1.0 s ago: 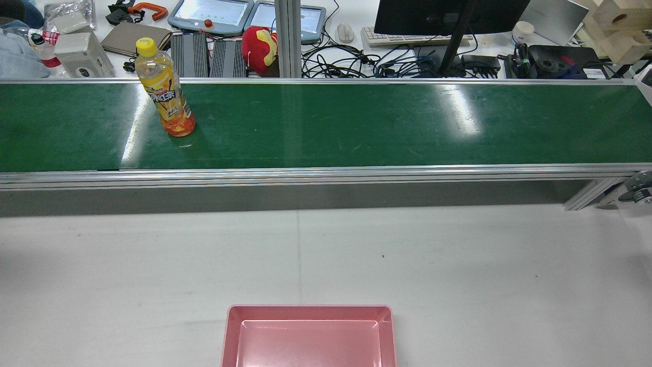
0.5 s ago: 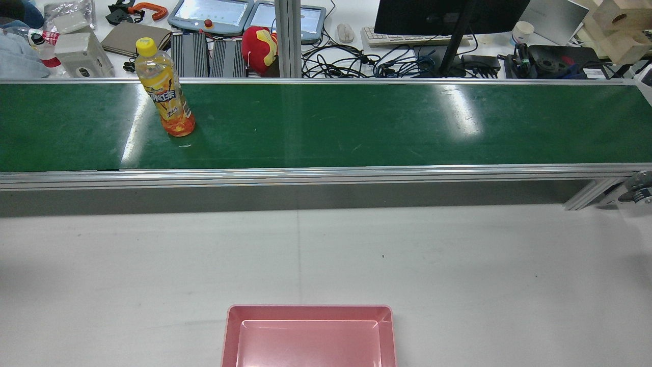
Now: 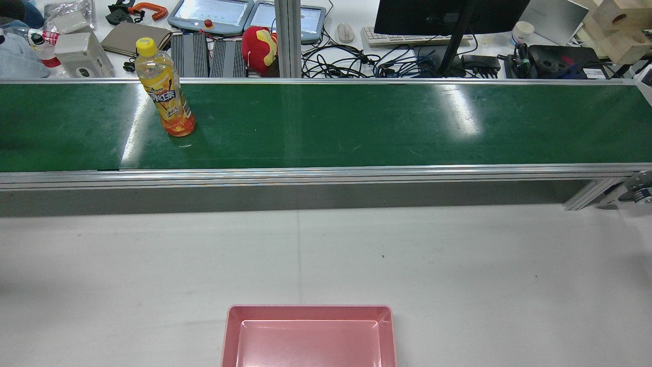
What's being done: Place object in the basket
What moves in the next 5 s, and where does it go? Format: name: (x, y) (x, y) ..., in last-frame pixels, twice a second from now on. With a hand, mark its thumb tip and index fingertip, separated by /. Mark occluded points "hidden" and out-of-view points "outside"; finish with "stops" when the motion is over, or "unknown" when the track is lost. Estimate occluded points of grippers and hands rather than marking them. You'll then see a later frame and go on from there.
iced tea bottle with yellow cap: (165, 90) (165, 90) (165, 90) (165, 90) (165, 90) (165, 90) (161, 92) (154, 95) (158, 104) (192, 140) (263, 233)
five-fingered robot hand: outside (67, 123)/(62, 24) (106, 109)/(111, 28) (138, 116)/(144, 36) (156, 112)/(164, 35) (174, 107)/(184, 34) (176, 103)/(183, 50) (175, 101)/(174, 77) (183, 107)/(181, 93) (218, 147)/(221, 129) (288, 245)/(297, 221)

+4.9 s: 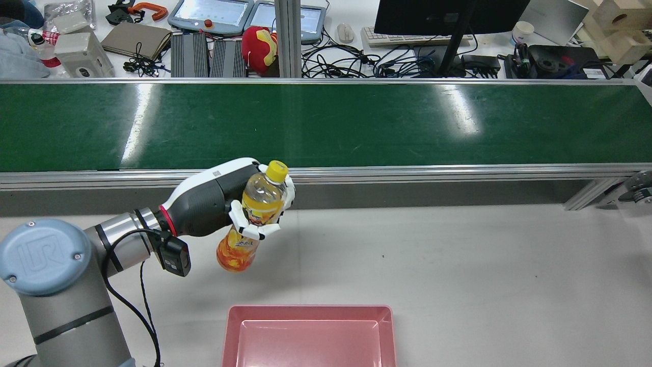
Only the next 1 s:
iced tea bottle with yellow cap: (253, 217) (320, 323) (328, 347)
five-fingered robot hand: (278, 227)/(285, 206) (347, 346)/(362, 310) (336, 366)/(372, 348)

